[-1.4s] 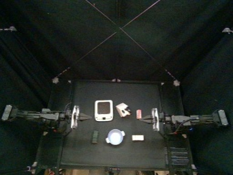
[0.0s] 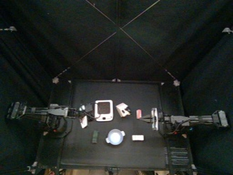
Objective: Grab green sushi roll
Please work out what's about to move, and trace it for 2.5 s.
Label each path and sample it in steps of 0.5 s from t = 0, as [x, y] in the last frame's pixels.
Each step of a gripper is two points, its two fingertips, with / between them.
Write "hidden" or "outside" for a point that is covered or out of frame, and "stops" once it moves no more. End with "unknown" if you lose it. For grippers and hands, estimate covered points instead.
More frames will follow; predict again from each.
left gripper: [95, 120]/[94, 118] [95, 130]/[89, 124] [97, 134]/[90, 128] [99, 138]/[91, 132] [100, 139]/[92, 134] [99, 138]/[93, 135]

